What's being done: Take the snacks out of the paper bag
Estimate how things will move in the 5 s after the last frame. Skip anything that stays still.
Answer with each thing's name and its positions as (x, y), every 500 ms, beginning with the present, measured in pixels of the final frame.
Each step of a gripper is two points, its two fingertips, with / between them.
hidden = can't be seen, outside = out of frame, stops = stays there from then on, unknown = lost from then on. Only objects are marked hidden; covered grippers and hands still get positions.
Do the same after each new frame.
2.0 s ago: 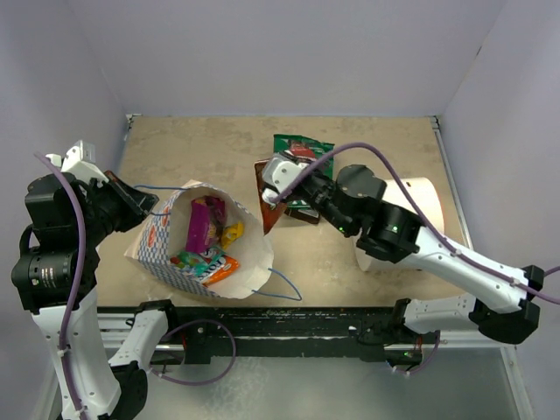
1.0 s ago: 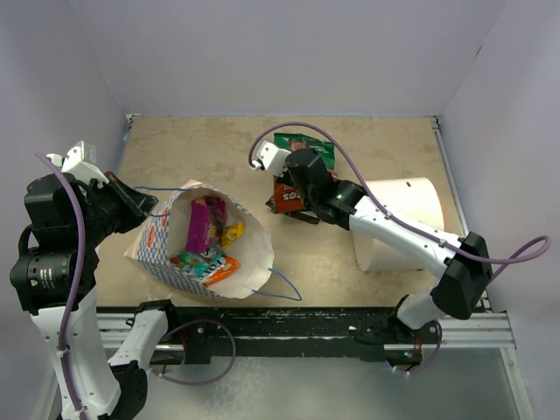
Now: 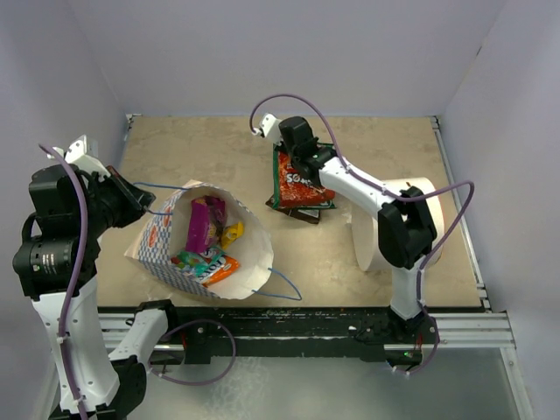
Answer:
checkered paper bag: (203, 241) (203, 241) (203, 241) (203, 241) (203, 241) (203, 242) (202, 242) (201, 242) (200, 248) stops
purple snack bag: (206, 225) (206, 225) (206, 225) (206, 225) (206, 225) (205, 225) (202, 226) (200, 226) (200, 221) (200, 216) (203, 196)
small yellow snack packet: (231, 234) (231, 234) (231, 234) (231, 234) (231, 234) hidden hidden hidden hidden (229, 255) (227, 249)
robot's left gripper: (153, 194)/(153, 194) (153, 190)/(153, 190) (155, 191)/(155, 191) (160, 188)/(160, 188) (159, 187)/(159, 187) (160, 193)/(160, 193) (169, 200)/(169, 200) (162, 204)/(162, 204) (154, 209)/(154, 209) (148, 202)/(148, 202) (143, 193)/(143, 193)
robot's right gripper: (305, 139)/(305, 139) (299, 141)/(303, 135) (295, 132)/(315, 111) (273, 150)/(303, 128) (237, 248)/(229, 210) (221, 253)/(200, 228) (204, 242)/(183, 223) (199, 234)/(197, 232) (199, 228)/(198, 228) (194, 216)/(194, 215) (202, 195)/(203, 194)

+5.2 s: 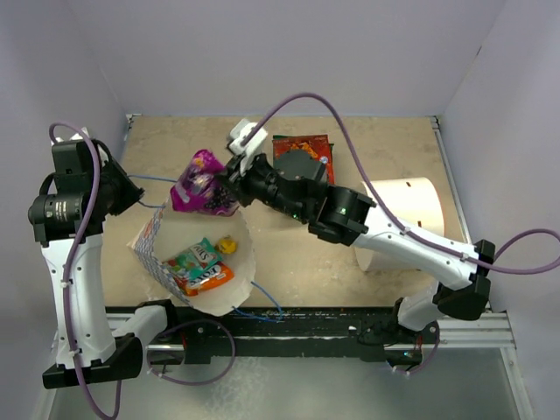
purple snack bag: (204, 185) (279, 124) (307, 132) (299, 151) (302, 156) (300, 161) stops
robot's left gripper: (141, 192)/(141, 192) (139, 194)/(139, 194) (138, 193)/(138, 193) (138, 192)/(138, 192) (139, 191)/(139, 191) (142, 190)/(142, 190) (142, 187)/(142, 187) (144, 185)/(144, 185) (148, 184)/(148, 184) (153, 189)/(153, 189) (155, 195)/(155, 195)
robot's right gripper: (216, 170)/(217, 169) (301, 101)/(302, 101) (317, 119)/(318, 120) (309, 134)/(309, 135) (313, 142)/(313, 143) (313, 153)/(317, 157) (310, 152)/(326, 164) (314, 131)/(338, 136) (253, 226)/(253, 192) (210, 278)/(201, 259) (216, 263)/(208, 252)

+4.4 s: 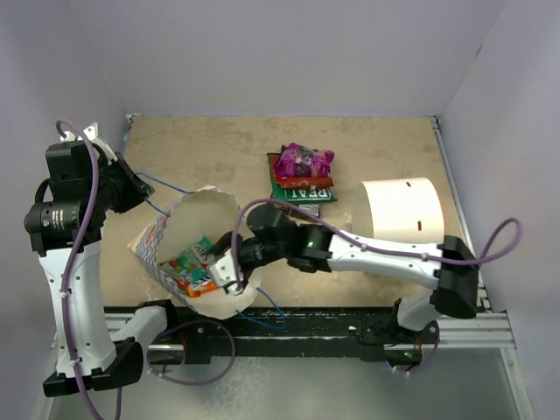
teal Fox's candy bag: (189, 260) (188, 260) (188, 261) (187, 261) (188, 259) (187, 255) (225, 211) (271, 170) (295, 159) (297, 163) (300, 168)
robot's right gripper: (214, 276)/(203, 254) (214, 263)/(207, 252) (218, 267)/(208, 255) (210, 263)/(200, 250) (197, 254)/(196, 254) (197, 245)/(197, 244) (244, 220)/(244, 220) (296, 160)/(296, 160) (310, 154)/(310, 154) (309, 155)/(309, 155) (310, 168)/(310, 168)

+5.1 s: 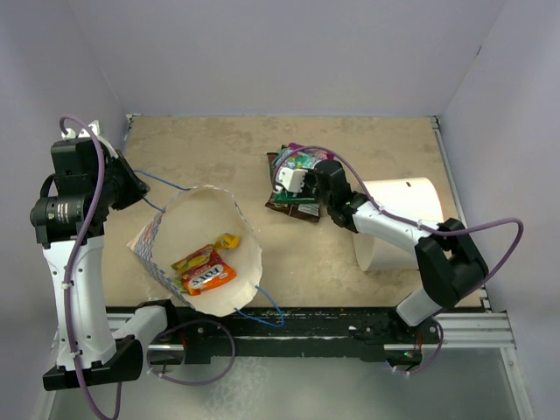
orange Fox's candy bag: (204, 270) (204, 270) (204, 270) (204, 270) (202, 268) (197, 261) (196, 257) (192, 257) (199, 246) (247, 195) (296, 148)
small yellow snack packet: (227, 241) (227, 241) (227, 241) (227, 242) (224, 244) (221, 242) (217, 235) stops
small light green packet: (185, 281) (185, 281) (185, 281) (185, 281) (182, 280) (171, 277) (167, 269) (171, 269) stops
robot's left gripper: (147, 187)/(147, 187) (148, 187)/(148, 187) (148, 188)/(148, 188) (152, 190)/(152, 190) (159, 197)/(159, 197) (164, 206)/(164, 206) (164, 207)/(164, 207) (162, 209)/(162, 209) (159, 205)/(159, 205) (159, 199)/(159, 199) (157, 198)/(157, 198)
robot's right gripper: (311, 172)/(311, 172) (309, 188)/(313, 172) (261, 214)/(263, 187) (214, 284)/(204, 259) (214, 292)/(200, 272) (202, 283)/(195, 271) (193, 262)/(193, 262) (188, 254)/(188, 254) (211, 246)/(211, 246) (268, 190)/(268, 190) (306, 148)/(306, 148)

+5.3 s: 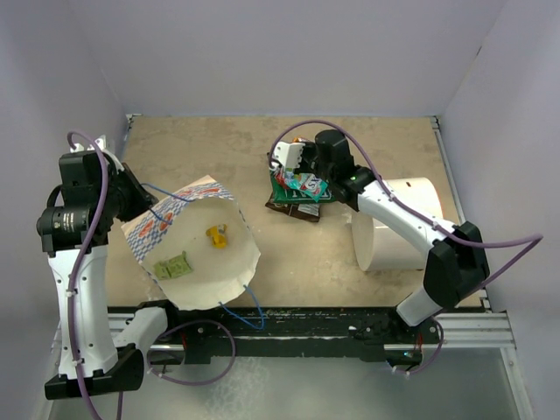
orange Fox's candy bag: (300, 152) (298, 156) (298, 161) (297, 165) stops
robot's left gripper: (156, 199)/(156, 199) (156, 201)/(156, 201) (156, 200)/(156, 200) (156, 200)/(156, 200) (156, 201)/(156, 201) (155, 202)/(155, 202) (161, 204)/(161, 204) (175, 210)/(175, 210) (186, 212)/(186, 212) (184, 212)/(184, 212) (190, 207)/(190, 207)
robot's right gripper: (308, 145)/(308, 145) (298, 150)/(298, 150) (289, 165)/(289, 165) (289, 174)/(289, 172) (286, 183)/(288, 174) (267, 195)/(270, 173) (209, 285)/(199, 263) (186, 283)/(177, 262) (177, 283)/(171, 261) (188, 278)/(184, 256) (173, 272)/(168, 250)

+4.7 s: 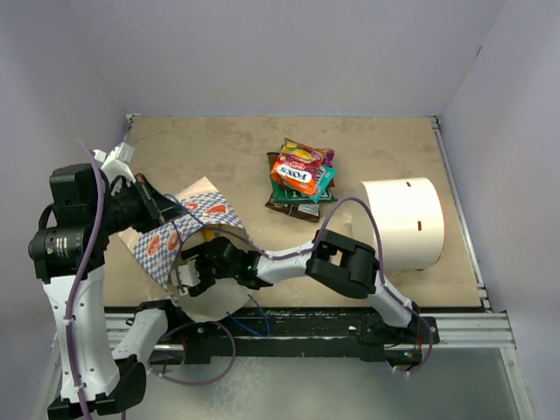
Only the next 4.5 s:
checkered paper bag: (191, 249) (191, 250) (189, 254) (190, 252) (195, 250) (192, 249) (192, 250) (201, 252) (215, 254) (205, 244)
small light green packet: hidden hidden hidden hidden (193, 265) hidden hidden (202, 269) (218, 274) (213, 271)
robot's left gripper: (186, 209)/(186, 209) (193, 208)/(193, 208) (191, 208)/(191, 208) (181, 214)/(181, 214) (176, 213)/(176, 213) (182, 210)/(182, 210) (181, 215)/(181, 215) (171, 213)/(171, 213) (174, 206)/(174, 206) (165, 169)/(165, 169)
robot's right gripper: (189, 278)/(184, 255) (171, 273)/(166, 253) (171, 280)/(166, 261) (185, 253)/(185, 252) (191, 258)/(190, 244) (188, 268)/(190, 247) (188, 256)/(188, 254) (193, 249)/(193, 249) (201, 252)/(203, 238) (211, 251)/(213, 235)

